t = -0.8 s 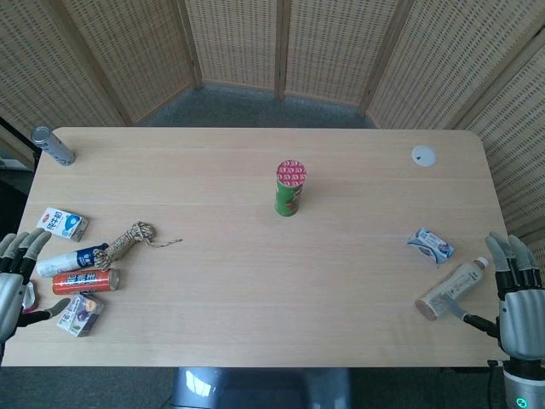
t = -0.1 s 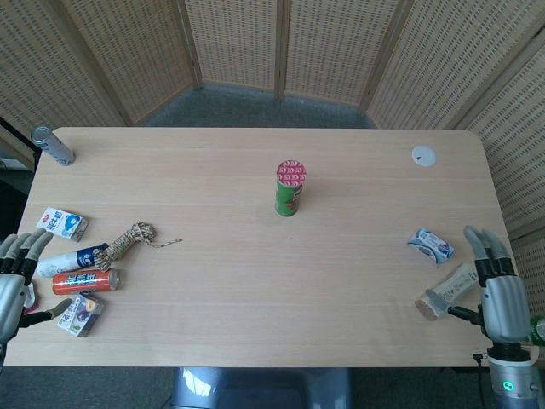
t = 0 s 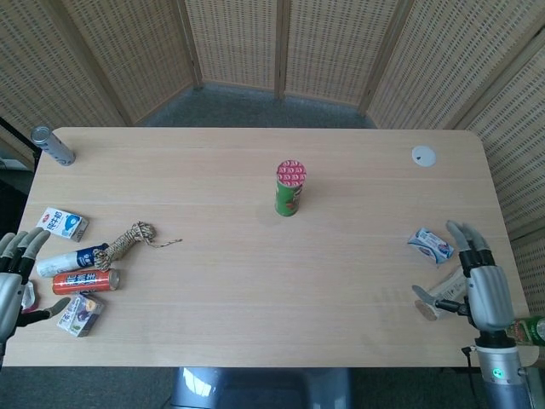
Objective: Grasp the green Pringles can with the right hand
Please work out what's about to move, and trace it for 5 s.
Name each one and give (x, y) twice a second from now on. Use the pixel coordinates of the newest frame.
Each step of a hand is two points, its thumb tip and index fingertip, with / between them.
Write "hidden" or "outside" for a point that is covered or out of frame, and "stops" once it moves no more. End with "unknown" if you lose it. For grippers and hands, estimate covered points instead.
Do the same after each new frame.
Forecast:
green Pringles can with pink lid: (290, 187) (290, 187) (290, 187) (290, 187) (290, 187) (290, 187) (289, 188) (289, 194) (297, 177) (309, 141) (317, 119)
left robot hand: (69, 299)/(49, 233) (63, 297)/(40, 230) (68, 297)/(49, 232) (65, 293)/(46, 229) (64, 292)/(46, 228) (62, 291)/(43, 227) (61, 291)/(42, 227) (62, 291)/(43, 227) (64, 291)/(45, 227) (67, 292)/(48, 227) (69, 292)/(49, 228)
right robot hand: (414, 287)/(448, 223) (358, 251)/(372, 203) (335, 225)/(351, 186) (312, 205)/(330, 172) (291, 194)/(310, 163) (278, 195)/(299, 157) (273, 194)/(292, 159) (274, 193)/(289, 168) (280, 171)/(296, 146) (290, 133)/(307, 104) (295, 110)/(314, 78)

